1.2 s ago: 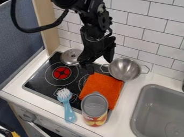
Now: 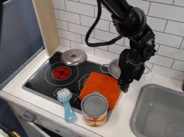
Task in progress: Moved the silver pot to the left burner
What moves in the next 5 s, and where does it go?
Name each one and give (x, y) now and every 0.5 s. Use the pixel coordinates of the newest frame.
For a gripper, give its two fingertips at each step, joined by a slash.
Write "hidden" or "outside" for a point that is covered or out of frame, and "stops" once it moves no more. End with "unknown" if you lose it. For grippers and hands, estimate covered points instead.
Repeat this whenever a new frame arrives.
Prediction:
silver pot: (125, 70) (125, 70) (125, 70) (125, 71) (126, 72) (125, 72) (113, 65) (87, 60) (75, 62) (69, 66) (62, 70)
black robot gripper: (125, 92)/(138, 80) (125, 88)/(135, 76) (124, 86)/(132, 74) (123, 85)/(129, 76) (122, 83)/(126, 78) (120, 81)/(123, 78) (106, 72)/(109, 69) (79, 66)/(83, 64) (68, 71)/(72, 66) (61, 78)/(67, 70) (55, 84)/(63, 74)

